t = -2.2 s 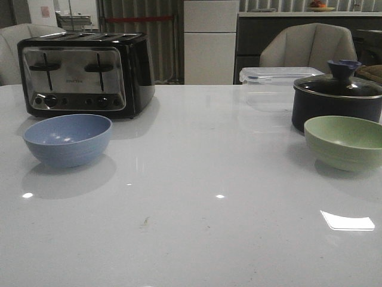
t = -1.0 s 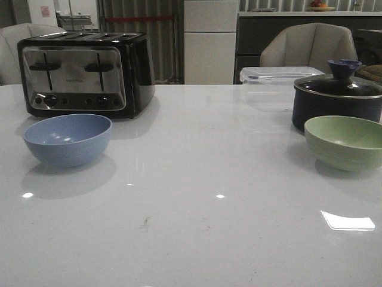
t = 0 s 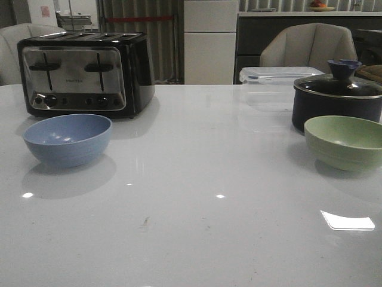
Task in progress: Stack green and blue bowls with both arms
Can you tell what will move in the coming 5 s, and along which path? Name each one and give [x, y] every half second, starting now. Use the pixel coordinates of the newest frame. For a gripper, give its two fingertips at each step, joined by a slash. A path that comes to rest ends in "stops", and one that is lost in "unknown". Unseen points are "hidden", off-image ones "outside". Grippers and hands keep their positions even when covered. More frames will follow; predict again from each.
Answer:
green bowl: [347, 143] [347, 143] [347, 143] [347, 143] [347, 143] [339, 113] [271, 121] [200, 169] [192, 188] stops
robot's right gripper: outside outside outside outside [376, 146]/outside outside [289, 90]/[301, 91] [225, 164]/[236, 163] [211, 172]/[238, 170] [239, 119]/[268, 114] [352, 162]/outside

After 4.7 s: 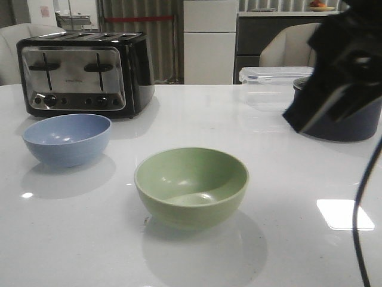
blue bowl: [67, 140] [67, 140] [67, 140] [67, 140] [67, 140] [67, 140] [65, 139] [91, 78] [174, 83] [191, 142] [194, 170]
robot's left gripper: outside outside outside outside [9, 131]/[43, 132] [28, 139]/[53, 140] [35, 137]/[43, 137] [44, 70]/[52, 70] [141, 70]/[147, 71] [168, 134]/[174, 135] [161, 150]/[178, 155]
robot's right gripper: [282, 125]/[314, 119] [370, 166]/outside [373, 168]/outside stops

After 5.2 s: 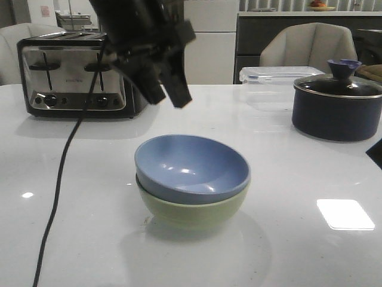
robot's left gripper: [163, 112]/[183, 116] [134, 12]/[157, 8] outside outside outside outside outside outside stops
robot's right gripper: [374, 168]/outside [374, 168]/outside [374, 168]/outside [378, 148]/outside outside outside stops

